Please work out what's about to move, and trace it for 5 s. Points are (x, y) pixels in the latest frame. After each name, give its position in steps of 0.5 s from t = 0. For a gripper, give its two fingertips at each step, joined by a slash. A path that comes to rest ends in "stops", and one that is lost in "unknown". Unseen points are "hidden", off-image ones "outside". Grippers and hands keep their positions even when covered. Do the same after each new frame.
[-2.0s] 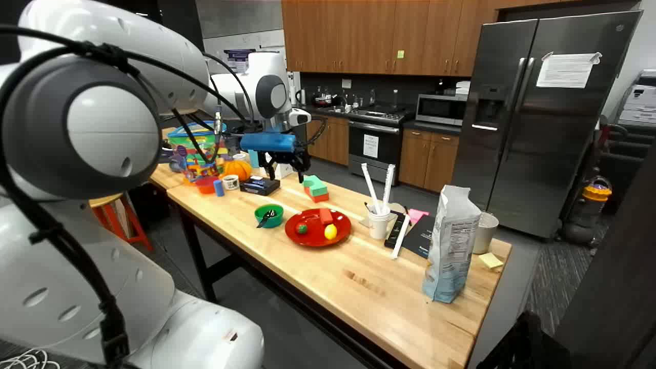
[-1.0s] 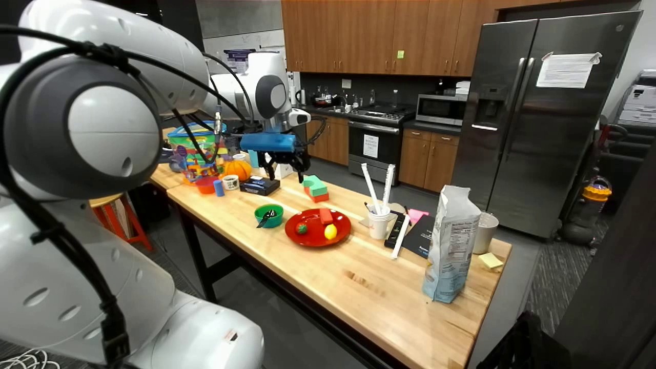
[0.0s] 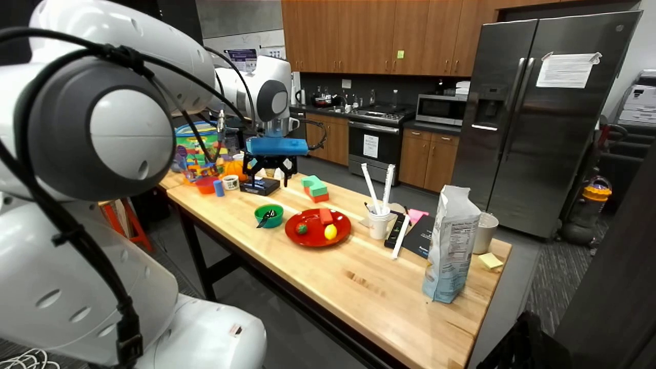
gripper: (285, 187)/(256, 188) (284, 188)/(255, 190) (281, 190)/(253, 193) (278, 194)/(250, 197) (277, 195)/(250, 198) (283, 183)/(258, 189) (277, 186)/(252, 191) (283, 190)/(264, 193) (284, 196)/(266, 198) (282, 200)/(263, 202) (287, 204)/(270, 208)

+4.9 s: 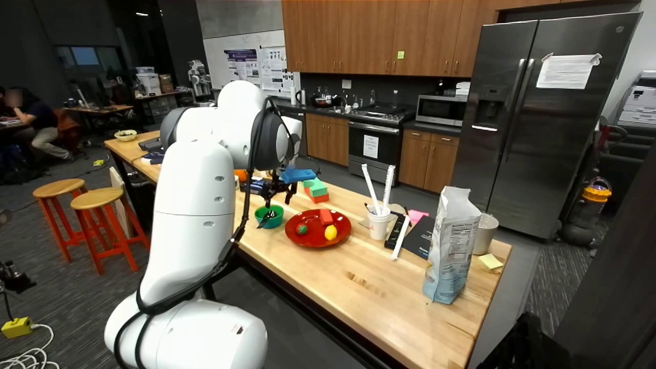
green bowl: (269, 216) (269, 216) (269, 216) (269, 217) (269, 217) (270, 217) (272, 218) (272, 216) (275, 217) (282, 226) (264, 226)
black spoon: (266, 218) (266, 218) (267, 218) (268, 218) (282, 214) (287, 213) (289, 212) (290, 211) (292, 212) (300, 221) (282, 221)
gripper: (286, 204)/(269, 208) (291, 202)/(273, 207) (287, 211)/(270, 216) (284, 215)/(271, 218) (281, 215)/(277, 216) (282, 213)/(280, 213) (284, 214)/(283, 214) (284, 212)/(283, 212) (290, 214)/(288, 214) (298, 226)/(297, 226) (287, 223)/(285, 224)

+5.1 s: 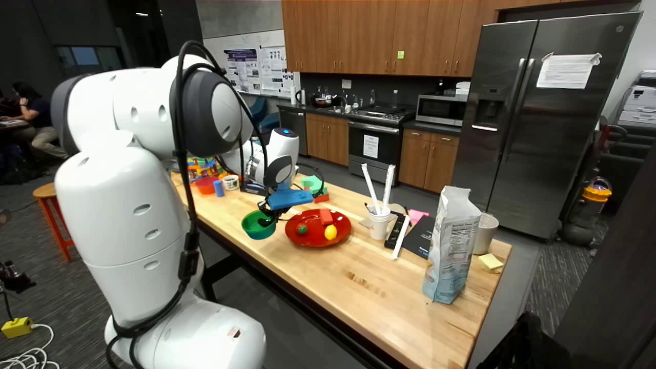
green bowl: (258, 225) (232, 236) (238, 236) (280, 206) (294, 201) (296, 207) (299, 208) (302, 212) (305, 216) stops
black spoon: (277, 220) (252, 230) (257, 229) (299, 196) (313, 192) (315, 199) (317, 200) (318, 209) (319, 218) stops
gripper: (275, 222)/(273, 222) (247, 233)/(246, 233) (254, 231)/(252, 232) (297, 198)/(296, 198) (306, 199)/(305, 199) (305, 204)/(304, 205) (310, 203)/(309, 204) (314, 209)/(313, 209) (314, 209)/(309, 211) (315, 204)/(303, 209) (318, 192)/(302, 199)

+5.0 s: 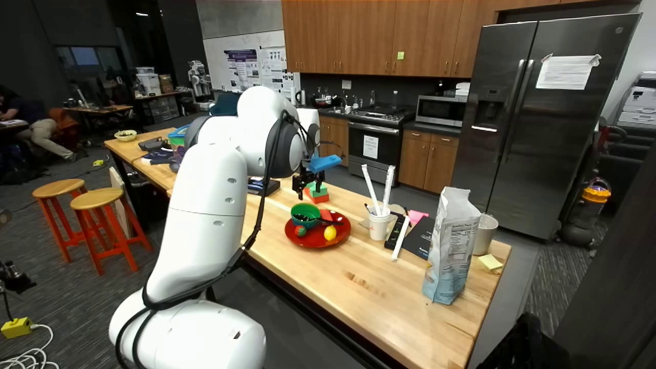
gripper: (318, 192)/(302, 199) (314, 203)/(297, 210) (315, 215)/(298, 222) (316, 213)/(299, 222) (322, 211)/(306, 222) (316, 211)/(301, 223) (315, 210)/(299, 222) (321, 210)/(306, 223) (325, 213)/(310, 227) (329, 214)/(315, 229) (331, 212)/(318, 228)

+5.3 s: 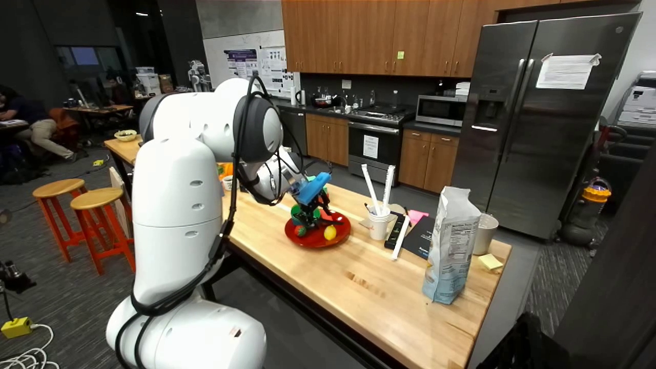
gripper: (330, 215)/(319, 227) (326, 221)/(323, 224) (325, 222)/(324, 223) (327, 221)/(326, 221) (333, 221)/(332, 222) (333, 222)/(332, 222) (335, 219)/(335, 220) stops

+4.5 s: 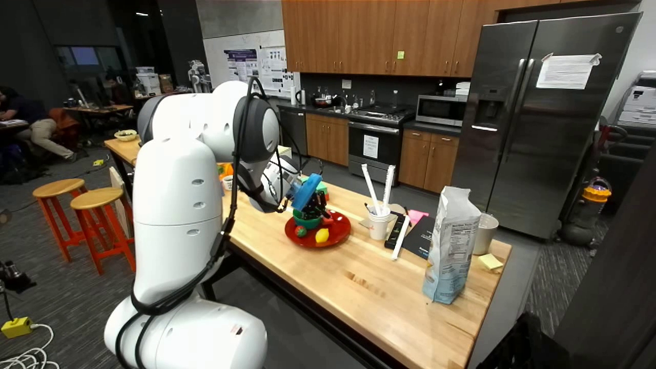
black spoon: (321, 215) (323, 214) (324, 214) (329, 213) (335, 209) (336, 206) (334, 208) (330, 214) stops
gripper: (329, 216)/(329, 216) (332, 215)/(332, 216) (334, 214)/(333, 214) (333, 213)/(333, 213) (340, 205)/(340, 206) (342, 201)/(342, 202) (339, 203)/(339, 204) (333, 212)/(333, 213) (332, 213)/(332, 214) stops

